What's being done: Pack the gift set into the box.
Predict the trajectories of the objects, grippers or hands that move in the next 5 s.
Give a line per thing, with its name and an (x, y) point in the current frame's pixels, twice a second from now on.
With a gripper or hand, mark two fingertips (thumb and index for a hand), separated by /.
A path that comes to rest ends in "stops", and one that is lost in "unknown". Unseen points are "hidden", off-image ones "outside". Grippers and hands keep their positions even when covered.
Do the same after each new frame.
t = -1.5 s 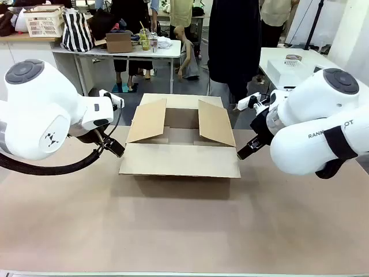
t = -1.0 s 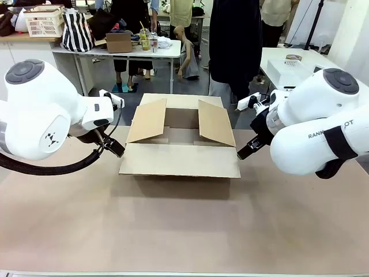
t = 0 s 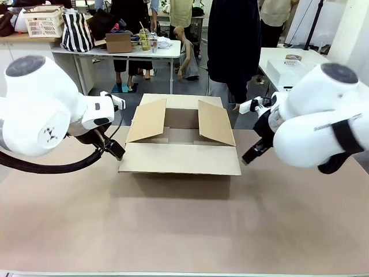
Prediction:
hand on the left: (232, 110)/(238, 113) (233, 109)/(238, 112) (233, 109)/(238, 112) (232, 110)/(238, 112) (232, 110)/(238, 112) outside outside outside (294, 63)/(298, 66) (294, 69)/(298, 72) (294, 70)/(300, 74)
robot's left gripper: (120, 158)/(100, 145) (115, 150)/(95, 137) (115, 136)/(94, 122) (124, 99)/(118, 98) (102, 72)/(110, 88) (99, 68)/(109, 85) (98, 68)/(108, 85) (159, 71)/(141, 85) (164, 99)/(137, 102) (168, 124)/(143, 116) (177, 120)/(152, 112)
robot's right gripper: (262, 149)/(243, 161) (301, 126)/(279, 139) (304, 111)/(280, 122) (291, 104)/(274, 90) (277, 88)/(278, 51) (281, 90)/(280, 53) stops

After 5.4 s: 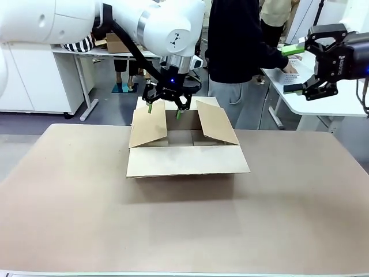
hand on the left: (287, 73)/(296, 74) (295, 63)/(304, 65) (296, 84)/(304, 86) (303, 65)/(309, 66) (300, 73)/(306, 76) (295, 71)/(297, 76) (254, 87)/(251, 91) (224, 97)/(221, 102) (222, 103)/(219, 107) (224, 108)/(229, 111) (222, 108)/(227, 111)
robot's left gripper: (176, 118)/(151, 112) (170, 123)/(145, 116) (164, 126)/(140, 120) (159, 116)/(134, 110) (146, 113)/(118, 109) (128, 110)/(99, 112) (120, 116)/(92, 123) stops
robot's right gripper: (282, 89)/(281, 53) (282, 89)/(282, 53) (282, 89)/(282, 53) (282, 89)/(282, 53) (282, 89)/(282, 53) (282, 89)/(282, 53) (282, 89)/(282, 53) (282, 89)/(282, 53) (283, 89)/(282, 53) (232, 96)/(216, 71) (215, 103)/(192, 102)

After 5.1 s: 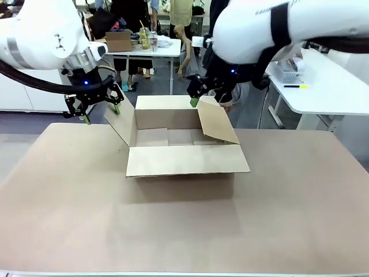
hand on the left: (222, 109)/(227, 111) outside outside (298, 88)/(303, 86) outside outside outside outside outside outside outside
robot's right gripper: (216, 103)/(193, 105) (216, 104)/(193, 110) (221, 105)/(198, 116) (216, 115)/(194, 125) (222, 112)/(200, 122) (243, 98)/(219, 108) (266, 98)/(239, 105) (260, 102)/(234, 108) (267, 103)/(241, 99) (267, 117)/(244, 108) (266, 117)/(243, 108)

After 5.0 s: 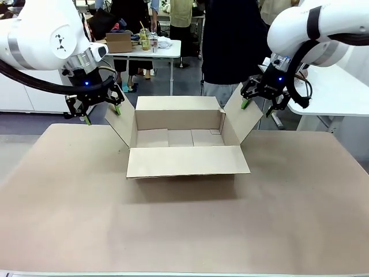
white plastic basket with gift items: (287, 72) (286, 70) (280, 68) (261, 67) (228, 70) (201, 70) (183, 109) (184, 133) stops
hand on the left: outside outside (266, 67)/(264, 74) (250, 64)/(247, 73) (203, 64)/(200, 71) (169, 62)/(165, 68) (144, 98)/(137, 104) (145, 128)/(140, 137) outside outside outside
hand on the right: outside outside (269, 53)/(272, 55) (268, 53)/(272, 56) (251, 61)/(257, 64) (234, 62)/(239, 68) (216, 91)/(229, 99) (210, 121)/(225, 131) outside outside outside

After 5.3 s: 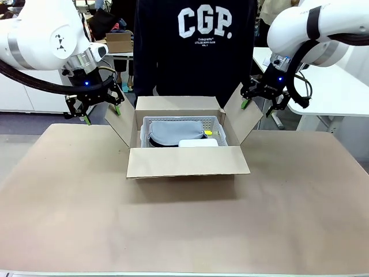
hand on the left: outside outside outside outside outside outside (123, 114)/(114, 120) (138, 113)/(129, 119) (144, 107)/(142, 117) (145, 110)/(139, 126) (154, 123)/(130, 143)
hand on the right: outside outside (243, 127)/(248, 130) (238, 127)/(242, 130) (233, 126)/(236, 130) (237, 119)/(242, 123) (242, 110)/(248, 114) (230, 109)/(236, 116) (224, 106)/(225, 117) (215, 105)/(215, 118) (199, 109)/(207, 120)
robot's left gripper: (118, 114)/(91, 123) (118, 114)/(91, 123) (127, 84)/(102, 102) (93, 50)/(82, 83) (61, 59)/(59, 95) (67, 55)/(63, 91) stops
robot's right gripper: (266, 117)/(243, 108) (265, 117)/(242, 108) (259, 87)/(244, 65) (297, 63)/(301, 27) (305, 87)/(311, 53) (306, 82)/(313, 48) stops

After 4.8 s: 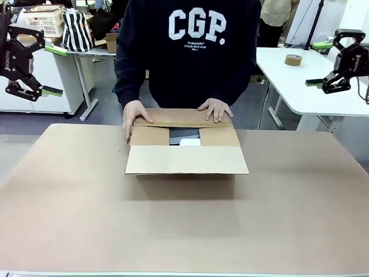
brown cardboard box: (186, 142) (185, 141) (185, 141) (186, 143) (188, 148) (187, 150) (186, 158) (183, 167) stops
hand on the left: (152, 122)/(127, 141) (157, 125)/(135, 145) (162, 129)/(142, 149) (167, 126)/(149, 143) (170, 112)/(155, 121) (170, 108)/(161, 115) (168, 112)/(160, 120) (166, 118)/(157, 126) (166, 119)/(156, 128) (168, 118)/(156, 127) (171, 118)/(156, 127)
hand on the right: (198, 109)/(207, 119) (199, 109)/(206, 120) (200, 109)/(206, 120) (201, 110)/(207, 121) (204, 115)/(210, 124) (205, 108)/(211, 118) (205, 111)/(210, 121) (204, 117)/(209, 127) stops
robot's left gripper: (66, 55)/(62, 92) (66, 55)/(62, 92) (66, 55)/(62, 92) (66, 55)/(62, 92) (66, 55)/(62, 92) (66, 55)/(62, 92) (66, 55)/(62, 92) (66, 55)/(62, 92) (66, 55)/(62, 92) (78, 60)/(70, 89) (118, 61)/(109, 70)
robot's right gripper: (306, 82)/(313, 48) (306, 82)/(313, 48) (306, 82)/(313, 48) (306, 82)/(313, 48) (306, 82)/(313, 48) (306, 82)/(313, 48) (306, 82)/(313, 48) (306, 82)/(313, 48) (306, 82)/(313, 48) (290, 83)/(294, 53) (243, 77)/(240, 73)

